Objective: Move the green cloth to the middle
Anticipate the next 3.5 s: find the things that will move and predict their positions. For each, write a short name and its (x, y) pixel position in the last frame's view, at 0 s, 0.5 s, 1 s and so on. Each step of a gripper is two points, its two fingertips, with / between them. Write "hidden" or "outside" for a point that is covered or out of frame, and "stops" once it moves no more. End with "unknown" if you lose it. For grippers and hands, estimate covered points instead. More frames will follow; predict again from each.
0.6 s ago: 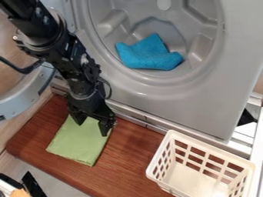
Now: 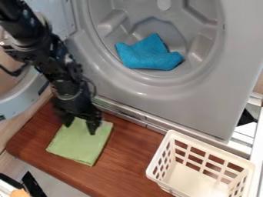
green cloth: (81, 138) (81, 138) (81, 138) (86, 138) (111, 136) (135, 146) (138, 156) (138, 159)
black robot gripper: (67, 126)/(92, 134) (66, 130)/(91, 138) (65, 134)/(89, 141) (70, 135)/(93, 142) (96, 131)/(118, 140) (121, 139)/(143, 152) (125, 147)/(146, 161) (126, 138)/(148, 152)

